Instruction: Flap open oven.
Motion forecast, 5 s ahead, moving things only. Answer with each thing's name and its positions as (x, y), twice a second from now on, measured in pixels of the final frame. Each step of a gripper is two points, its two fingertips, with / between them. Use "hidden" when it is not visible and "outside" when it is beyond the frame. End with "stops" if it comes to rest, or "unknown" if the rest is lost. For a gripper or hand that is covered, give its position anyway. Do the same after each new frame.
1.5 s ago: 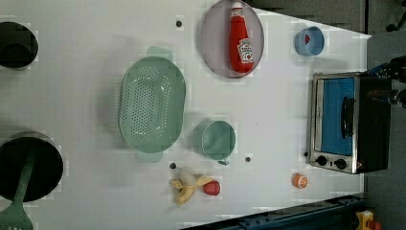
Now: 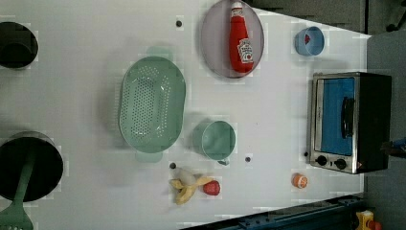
blue oven door: (336, 117) (336, 117) (336, 117) (336, 117) (336, 117) (336, 117) (335, 117) (330, 117) (318, 116) (305, 116) (298, 116)
robot gripper: (381, 148)/(384, 151) (374, 139)/(377, 141) (367, 130)/(370, 132) (360, 122)/(363, 123) (354, 121)/(357, 122) (348, 118)/(350, 119) (346, 119)/(349, 120) (333, 119)/(338, 119) (311, 118)/(316, 119) (289, 117)/(295, 118) (277, 116)/(284, 118)

